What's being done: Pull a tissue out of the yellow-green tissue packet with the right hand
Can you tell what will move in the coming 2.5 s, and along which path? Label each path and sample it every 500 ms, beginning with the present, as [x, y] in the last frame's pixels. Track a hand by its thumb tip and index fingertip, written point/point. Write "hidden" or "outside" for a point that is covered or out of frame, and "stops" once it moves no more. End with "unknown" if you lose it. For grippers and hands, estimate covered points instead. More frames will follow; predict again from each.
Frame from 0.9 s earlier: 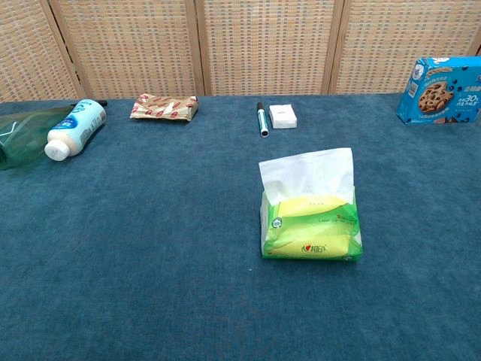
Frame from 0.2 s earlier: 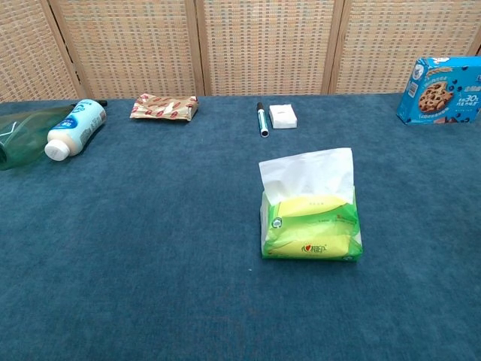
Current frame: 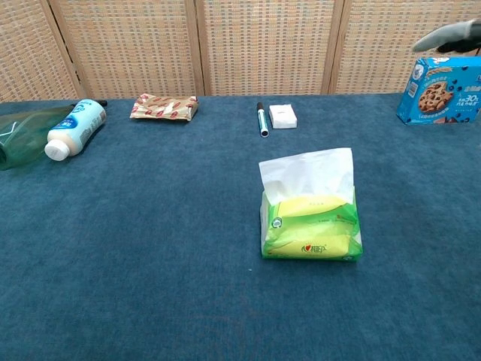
white tissue: [308, 178] [308, 178] [306, 175] [298, 115] [288, 55] [278, 90]
right robot hand: [479, 94]/[413, 50] [390, 170]/[346, 130] [345, 177]/[329, 157] [324, 67]/[318, 61] outside [304, 59]/[301, 58]

